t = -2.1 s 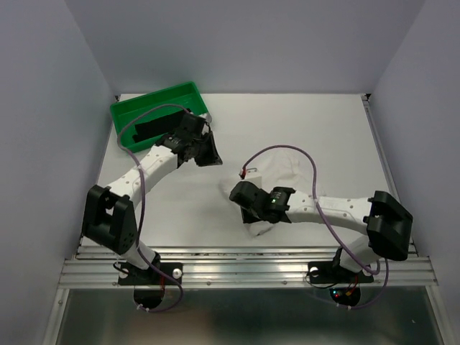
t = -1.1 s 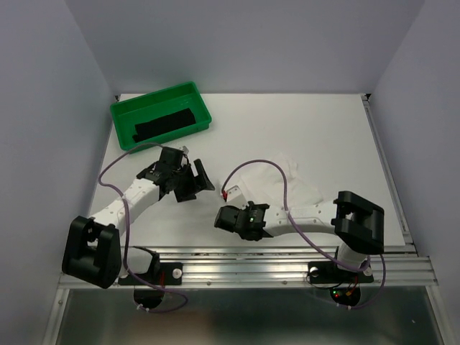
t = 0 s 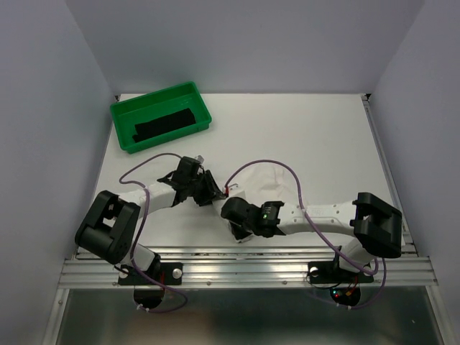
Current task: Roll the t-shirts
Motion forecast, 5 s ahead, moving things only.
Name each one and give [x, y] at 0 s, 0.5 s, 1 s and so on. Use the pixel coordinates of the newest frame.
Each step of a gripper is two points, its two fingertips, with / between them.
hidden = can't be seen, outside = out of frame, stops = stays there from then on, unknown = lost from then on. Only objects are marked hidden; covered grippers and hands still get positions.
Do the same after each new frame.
robot's left gripper: [217, 201]/[224, 197] [222, 200]/[223, 199] [221, 200]/[222, 199] [220, 200]/[222, 199] [212, 192]/[225, 186] [209, 183]/[222, 176] [223, 186]/[224, 185] [233, 192]/[233, 192] [243, 180]/[243, 180] [246, 186]/[246, 186] [246, 177]/[246, 177]
robot's right gripper: [234, 230]/[234, 230] [224, 227]/[242, 215] [230, 236]/[244, 223] [240, 228]/[242, 227] [238, 228]/[241, 226] [239, 226]/[242, 226] [244, 231]/[246, 231] [241, 228]/[253, 231] [254, 217]/[265, 219] [257, 214]/[259, 214] [266, 224]/[266, 224]

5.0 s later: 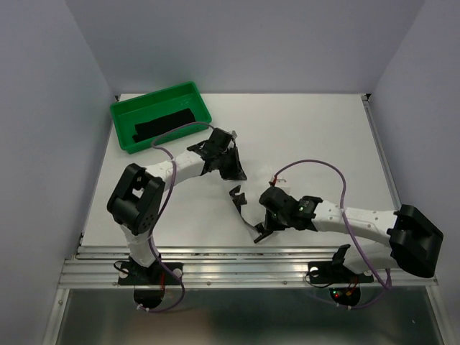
robot's left gripper: [246, 178]/[246, 178] [243, 187]/[243, 187] [240, 192]/[240, 192] [241, 194]/[241, 194] [241, 193]/[241, 193] [220, 164]/[221, 164] [202, 181]/[218, 176] [213, 201]/[231, 195] [225, 202]/[241, 196] [237, 199]/[239, 198] [234, 201]/[237, 199]
robot's right gripper: [266, 225]/[266, 225] [255, 207]/[255, 207] [253, 209]/[253, 209] [261, 212]/[261, 212] [266, 226]/[266, 226] [242, 231]/[259, 224] [253, 228]/[253, 228] [250, 228]/[251, 228] [248, 228]/[248, 228] [244, 228]/[254, 225] [233, 230]/[252, 219]

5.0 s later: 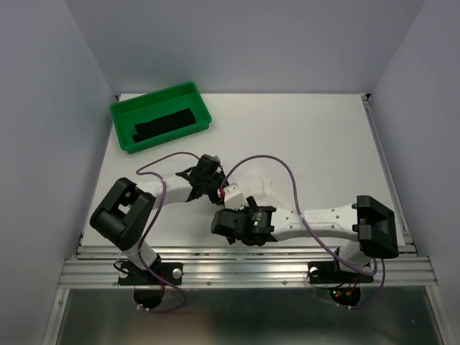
robot's left gripper: [234, 201]/[237, 199] [234, 201]/[237, 199] [228, 199]/[239, 194] [222, 183]/[235, 178] [223, 184]/[235, 179] [234, 191]/[243, 189] [246, 185]/[254, 182] [252, 183]/[259, 181] [257, 171]/[260, 171] [259, 174]/[259, 174] [238, 189]/[238, 189]
robot's right gripper: [233, 228]/[252, 218] [243, 230]/[253, 222] [252, 223]/[253, 223] [247, 225]/[248, 224] [251, 219]/[252, 219] [254, 217]/[255, 217] [256, 213]/[269, 214] [271, 206]/[286, 207] [275, 206]/[275, 206] [281, 216]/[281, 216] [282, 204]/[282, 204]

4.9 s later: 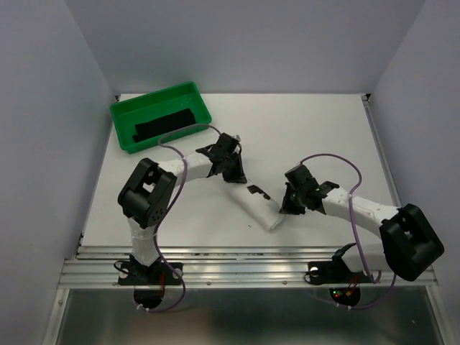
white t-shirt with black print: [255, 203] [252, 206] [251, 207] [251, 207] [251, 207] [251, 207] [251, 207] [251, 207] [251, 207] [250, 207] [245, 204]
green plastic tray: [160, 116] [160, 116] [160, 116] [160, 116] [160, 116] [160, 116] [160, 116] [169, 134] [174, 144] stops
black rolled t-shirt: [165, 125] [165, 125] [165, 125] [165, 125] [165, 125] [165, 125] [165, 125] [173, 144] [178, 154] stops
robot's left gripper: [246, 182]/[246, 182] [230, 187]/[230, 187] [225, 202]/[225, 202] [221, 183]/[221, 183] [180, 139]/[195, 135] [163, 130]/[176, 126] [165, 133]/[176, 129] [172, 154]/[183, 151] [191, 162]/[203, 159] [199, 171]/[212, 166] [207, 205]/[222, 197]
robot's right gripper: [281, 210]/[281, 210] [278, 183]/[278, 183] [271, 211]/[271, 211] [273, 198]/[273, 198] [279, 189]/[279, 189] [276, 193]/[289, 195] [277, 195]/[291, 197] [277, 195]/[293, 197] [281, 210]/[298, 214] [281, 211]/[289, 213] [276, 207]/[281, 208]

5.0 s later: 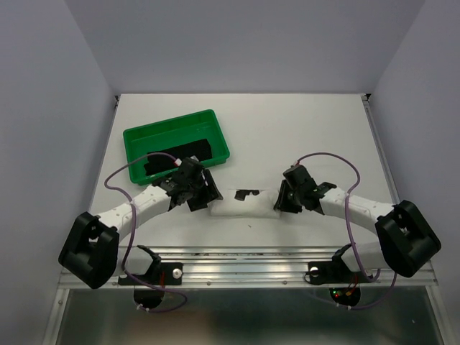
white t-shirt with black print: [245, 203] [244, 203] [244, 200] [243, 199] [245, 196] [246, 196] [245, 197] [243, 196] [237, 158] [193, 120] [177, 125]
robot's left gripper: [207, 205]/[222, 198] [209, 211]/[222, 203] [217, 203]/[221, 201] [202, 203]/[216, 197] [215, 197]/[223, 193] [220, 192]/[220, 192] [219, 193]/[219, 193] [217, 192]/[218, 192] [206, 154]/[208, 154] [162, 122]/[163, 121] [145, 128]/[147, 127]
robot's right gripper: [276, 207]/[281, 208] [274, 205]/[279, 206] [274, 205]/[279, 206] [273, 204]/[278, 206] [273, 205]/[279, 206] [271, 204]/[287, 208] [267, 200]/[280, 205] [269, 199]/[270, 199] [266, 164]/[267, 164] [223, 119]/[224, 119] [203, 124]/[204, 124]

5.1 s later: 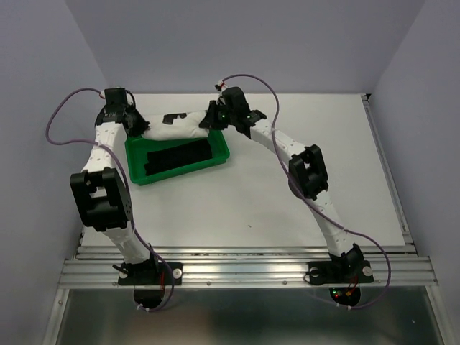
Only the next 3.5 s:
white t-shirt with black print: [175, 126] [173, 129] [175, 132] [173, 136] [172, 137] [176, 136] stops
robot's left gripper: [145, 129]/[147, 128] [144, 133]/[146, 132] [148, 142]/[150, 141] [143, 148]/[149, 143] [141, 145]/[149, 139] [150, 144]/[157, 140] [146, 148]/[159, 138] [130, 126]/[146, 115]
robot's right gripper: [202, 125]/[203, 125] [198, 127]/[199, 127] [198, 128]/[199, 128] [196, 128]/[205, 128] [199, 117]/[210, 116] [207, 123]/[218, 123] [214, 129]/[232, 129] [254, 136]/[278, 138]

